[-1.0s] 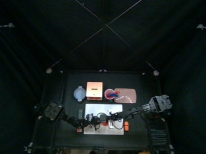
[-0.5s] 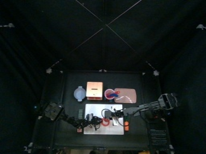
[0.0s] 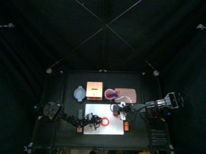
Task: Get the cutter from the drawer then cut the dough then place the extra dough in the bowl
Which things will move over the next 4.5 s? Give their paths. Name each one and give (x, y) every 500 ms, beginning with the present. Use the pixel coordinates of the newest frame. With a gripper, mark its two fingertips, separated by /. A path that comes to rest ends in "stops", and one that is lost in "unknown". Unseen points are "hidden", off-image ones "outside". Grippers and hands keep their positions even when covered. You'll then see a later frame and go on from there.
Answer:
red dough ring: (105, 122) (105, 122) (105, 122) (105, 122) (104, 122) (103, 120) (98, 112) (91, 105) (84, 98) (80, 94)
left gripper: (102, 119)/(102, 121) (103, 117)/(104, 122) (104, 117)/(105, 122) (104, 118)/(105, 123) (104, 119)/(104, 123) (103, 118)/(102, 120) (98, 109)/(98, 110) (91, 102)/(90, 103) (84, 95)/(83, 96) (79, 90)/(79, 91)

